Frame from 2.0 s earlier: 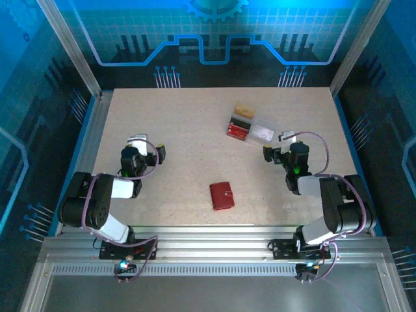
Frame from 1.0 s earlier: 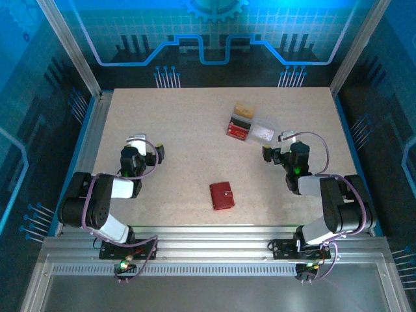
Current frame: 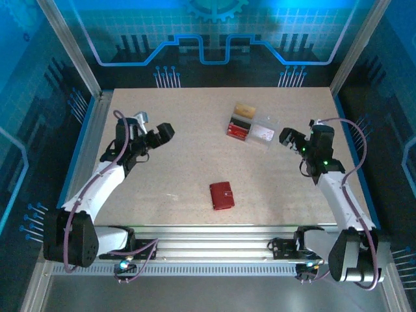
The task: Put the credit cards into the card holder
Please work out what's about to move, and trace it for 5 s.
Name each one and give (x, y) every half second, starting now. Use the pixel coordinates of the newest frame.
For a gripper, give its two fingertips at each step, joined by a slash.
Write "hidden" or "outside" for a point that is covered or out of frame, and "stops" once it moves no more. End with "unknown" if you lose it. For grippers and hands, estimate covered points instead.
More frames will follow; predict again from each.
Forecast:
red card holder wallet: (222, 196) (222, 196) (222, 196) (222, 195) (222, 195) (224, 195) (226, 194) (235, 192) stops
robot's left gripper: (154, 137)/(171, 129) (196, 169)/(202, 167) (211, 186)/(213, 185) (212, 190)/(214, 189) (213, 190)/(214, 190) (213, 190)/(215, 190) (214, 190)/(215, 189) (218, 189)/(219, 189) stops
robot's right gripper: (286, 133)/(306, 142) (251, 159)/(266, 160) (228, 188)/(235, 186) (219, 193)/(227, 190) (223, 193)/(228, 191) (227, 190)/(227, 190) (243, 188)/(243, 188) (255, 187)/(255, 187) (246, 181)/(257, 181) (233, 184)/(239, 184) (233, 187)/(242, 187)

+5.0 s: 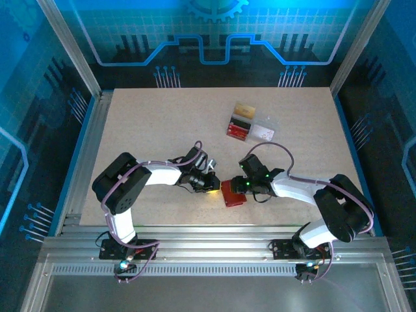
red card holder wallet: (233, 192) (234, 192) (234, 192) (234, 190) (234, 187) (233, 185) (228, 186) (227, 187) (230, 189) (232, 191) (234, 192)
robot's left gripper: (218, 189)/(220, 189) (218, 190)/(220, 189) (218, 190)/(220, 190) (213, 188)/(218, 186) (200, 184)/(206, 181) (198, 183)/(204, 180) (193, 181)/(200, 178) (203, 180)/(204, 180) (213, 184)/(214, 184) (216, 185)/(217, 184) (216, 185)/(217, 184)
robot's right gripper: (233, 187)/(242, 187) (233, 184)/(239, 183) (229, 182)/(229, 182) (247, 179)/(247, 179) (228, 177)/(229, 176) (211, 181)/(220, 178) (205, 185)/(219, 183) (207, 185)/(217, 184) (212, 188)/(222, 187) (218, 183)/(229, 182) (230, 183)/(239, 181)

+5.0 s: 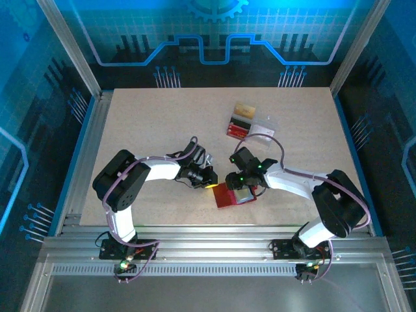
robot's left gripper: (216, 185)/(217, 184) (216, 185)/(217, 184) (216, 185)/(218, 184) (218, 185)/(219, 185) (218, 185)/(219, 185) (218, 185)/(219, 185) (218, 185)/(220, 185) (219, 185)/(220, 185) (220, 185)/(222, 185) (214, 183)/(217, 182) (208, 177)/(213, 174)
robot's right gripper: (230, 183)/(239, 181) (233, 186)/(242, 183) (233, 185)/(238, 184) (230, 185)/(234, 184) (221, 186)/(229, 185) (224, 185)/(235, 183) (236, 193)/(248, 192) (233, 195)/(245, 193) (225, 193)/(236, 192) (214, 191)/(226, 190) (207, 196)/(221, 194)

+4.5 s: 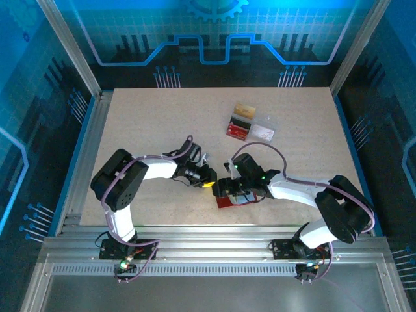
robot's left gripper: (214, 183)/(217, 182) (208, 177)/(213, 174) (217, 189)/(220, 188) (218, 193)/(220, 191) stops
robot's right gripper: (214, 191)/(226, 190) (207, 196)/(221, 194) (206, 195)/(221, 193) (211, 192)/(226, 189) (230, 184)/(239, 182) (234, 186)/(243, 183) (235, 185)/(242, 183) (236, 185)/(240, 184) (230, 185)/(235, 184) (227, 188)/(235, 186) (238, 184)/(243, 184)

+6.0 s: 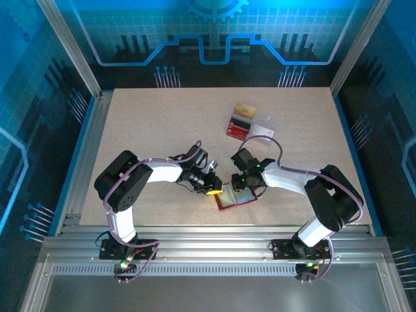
red card holder wallet: (235, 192) (235, 192) (237, 192) (237, 192) (237, 192) (226, 190) (221, 187) stops
robot's left gripper: (219, 192)/(222, 191) (219, 192)/(222, 191) (220, 192)/(223, 191) (220, 191)/(224, 190) (212, 190)/(217, 187) (202, 183)/(207, 179) (196, 179)/(201, 175) (196, 178)/(200, 175) (196, 177)/(200, 174) (208, 169)/(210, 167) (214, 180)/(216, 179)
robot's right gripper: (236, 186)/(242, 185) (238, 185)/(238, 185) (229, 186)/(234, 185) (226, 190)/(233, 188) (218, 187)/(228, 186) (206, 188)/(215, 188) (202, 179)/(212, 181) (202, 177)/(214, 177) (208, 180)/(217, 180) (206, 191)/(214, 190) (206, 194)/(214, 193)

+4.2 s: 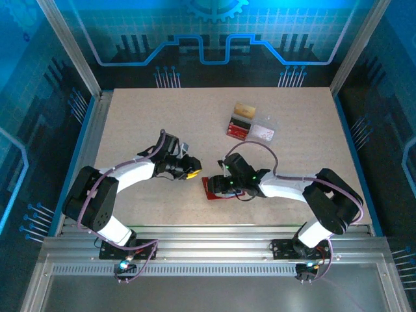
robot's left gripper: (197, 173)/(202, 169) (212, 174)/(215, 173) (212, 183)/(214, 182) (210, 187)/(213, 186) stops
robot's right gripper: (209, 186)/(218, 186) (206, 193)/(214, 192) (206, 194)/(214, 193) (202, 190)/(213, 188) (232, 139)/(256, 136) (253, 133)/(273, 126) (258, 127)/(278, 119) (258, 128)/(278, 119) (262, 126)/(277, 118) (263, 123)/(273, 118) (261, 122)/(272, 116)

